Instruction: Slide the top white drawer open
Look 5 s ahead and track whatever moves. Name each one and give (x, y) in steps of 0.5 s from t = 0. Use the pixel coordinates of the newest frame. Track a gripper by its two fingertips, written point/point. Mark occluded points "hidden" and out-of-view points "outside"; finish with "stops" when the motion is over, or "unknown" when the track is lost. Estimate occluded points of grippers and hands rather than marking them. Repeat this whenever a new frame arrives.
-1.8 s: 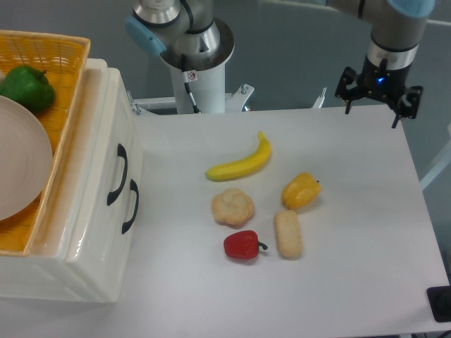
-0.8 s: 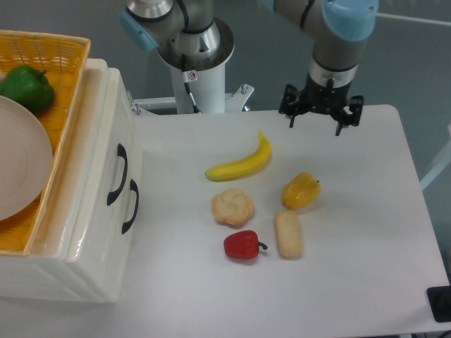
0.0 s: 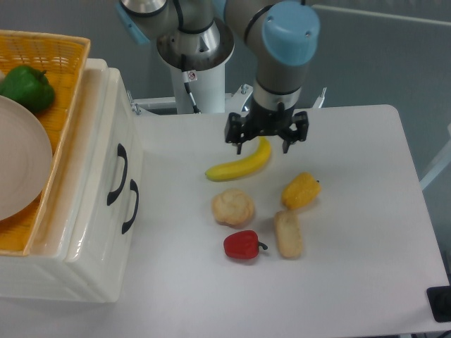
gripper: (284, 150)/(241, 151) (248, 163)/(205, 163) (222, 182)/(179, 178) (209, 189)/(166, 182) (195, 189)/(151, 184) (178, 185)/(135, 180) (171, 185)/(127, 178) (167, 186)/(122, 179) stops

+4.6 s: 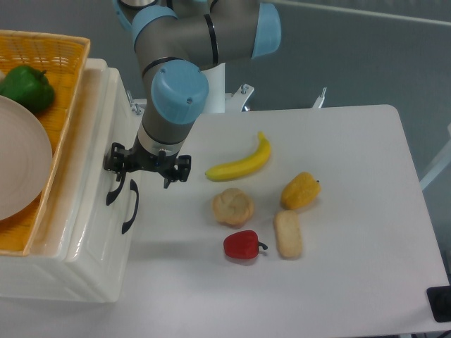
white drawer with black handle: (55, 173) (55, 173) (55, 173) (56, 173) (59, 173) (61, 174) (66, 174) (74, 176) (84, 177) (95, 178) (108, 178)
gripper: (164, 184)/(120, 178) (164, 184)/(121, 178) (164, 182)/(121, 176) (165, 181)/(122, 175) (170, 181)/(127, 176) (173, 182)/(130, 176) (177, 182)/(133, 177) (186, 183)/(142, 178) (196, 184)/(153, 181) (206, 185)/(163, 182) (221, 184)/(178, 182)

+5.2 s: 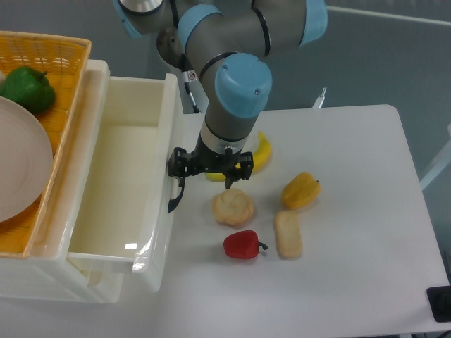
white drawer with black handle: (114, 179) (122, 180) (129, 181) (134, 182) (138, 183) (133, 185) (130, 186) (132, 185) stops
gripper: (226, 185)/(183, 183) (234, 186)/(191, 185) (240, 186)/(197, 186) (245, 189)/(203, 189) (250, 190)/(208, 190) (243, 193)/(201, 192) (239, 194)/(197, 193) (242, 191)/(201, 190) (238, 191)/(198, 191) (240, 182)/(201, 183) (251, 180)/(212, 182)

